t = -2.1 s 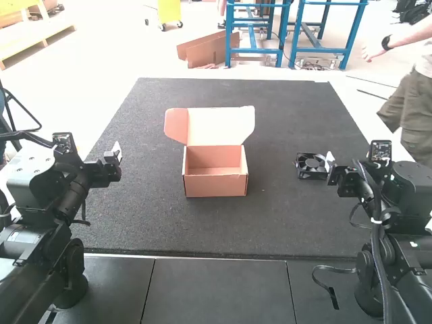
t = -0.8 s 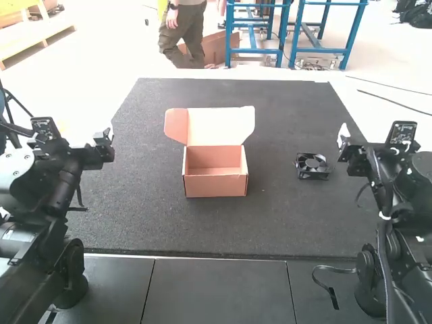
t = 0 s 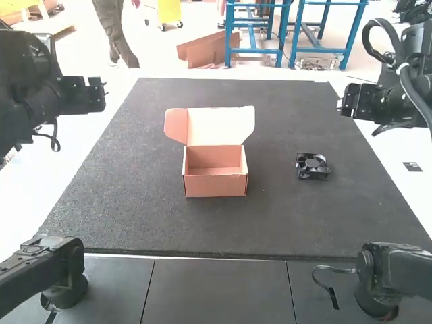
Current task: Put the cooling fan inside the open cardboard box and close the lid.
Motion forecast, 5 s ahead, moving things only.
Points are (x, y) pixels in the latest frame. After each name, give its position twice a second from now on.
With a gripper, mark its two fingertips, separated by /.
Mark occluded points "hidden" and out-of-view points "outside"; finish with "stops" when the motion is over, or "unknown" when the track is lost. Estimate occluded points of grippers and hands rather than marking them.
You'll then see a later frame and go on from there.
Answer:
black cooling fan: (313, 166) (313, 166) (313, 166) (313, 166) (313, 166) (313, 166) (313, 166) (316, 157) (311, 121) (274, 107) (232, 123)
robot's left gripper: (59, 89)/(102, 86) (74, 119)/(114, 118) (75, 120)/(115, 119) (76, 119)/(115, 117) (76, 118)/(115, 116) (76, 119)/(115, 116) (75, 120)/(115, 118) (75, 122)/(115, 120) (75, 125)/(115, 124) (79, 129)/(118, 130) (73, 128)/(114, 129)
robot's right gripper: (342, 107)/(381, 111) (335, 127)/(370, 131) (334, 141)/(366, 145) (330, 152)/(359, 155) (325, 161)/(352, 164) (324, 160)/(351, 163) (329, 167)/(333, 168) (328, 162)/(328, 162) (338, 119)/(338, 119) (293, 103)/(293, 103) (239, 130)/(239, 130)

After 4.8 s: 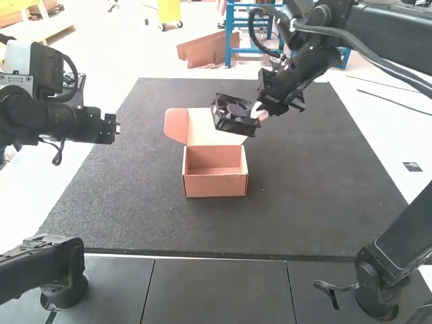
black cooling fan: (236, 115) (226, 134) (217, 153) (210, 174) (204, 173) stops
robot's left gripper: (76, 129)/(116, 130) (72, 129)/(113, 131) (70, 128)/(112, 129) (70, 126)/(112, 127) (70, 123)/(112, 124) (77, 119)/(117, 120) (84, 116)/(122, 117) (93, 120)/(129, 121) (105, 121)/(138, 123) (119, 113)/(150, 115) (125, 116)/(155, 118)
robot's right gripper: (255, 118)/(255, 118) (229, 138)/(229, 138) (232, 151)/(232, 151) (223, 162)/(231, 162) (201, 126)/(229, 131) (241, 95)/(270, 100) (252, 102)/(280, 104) (254, 96)/(282, 97) (247, 98)/(274, 98) (242, 98)/(268, 98) (244, 100)/(269, 101)

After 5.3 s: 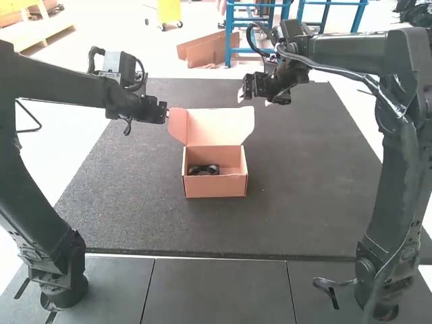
cardboard box with hinged lid: (213, 151) (214, 151) (215, 151) (215, 151) (215, 151) (214, 151) (213, 153) (214, 157) (214, 160) stops
robot's left gripper: (136, 113)/(165, 115) (144, 111)/(172, 113) (147, 112)/(175, 114) (147, 113)/(175, 115) (148, 115)/(176, 117) (153, 121)/(181, 124) (150, 130)/(178, 133) (156, 133)/(184, 136) (146, 153)/(175, 158) (129, 127)/(161, 134) (132, 98)/(165, 103)
robot's right gripper: (241, 100)/(266, 102) (240, 106)/(260, 109) (242, 108)/(255, 110) (248, 109)/(249, 109) (246, 111)/(246, 111) (244, 123)/(244, 123) (240, 131)/(240, 131) (240, 140)/(240, 140) (247, 158)/(247, 158) (233, 154)/(257, 157) (247, 108)/(272, 109)

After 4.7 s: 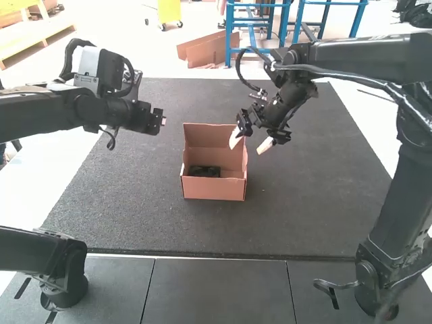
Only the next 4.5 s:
cardboard box with hinged lid: (214, 162) (214, 162) (214, 164) (214, 170) stops
robot's left gripper: (128, 114)/(161, 120) (146, 95)/(178, 101) (171, 109)/(200, 117) (169, 129)/(198, 137) (176, 150)/(204, 161) (173, 157)/(200, 168) (157, 100)/(189, 108) (127, 88)/(161, 94) (97, 109)/(135, 116) (109, 146)/(144, 152)
robot's right gripper: (234, 145)/(258, 149) (273, 90)/(301, 90) (300, 93)/(331, 96) (297, 98)/(327, 102) (296, 102)/(326, 106) (297, 105)/(327, 110) (299, 95)/(330, 99) (308, 84)/(341, 84) (323, 111)/(361, 107) (325, 144)/(364, 139)

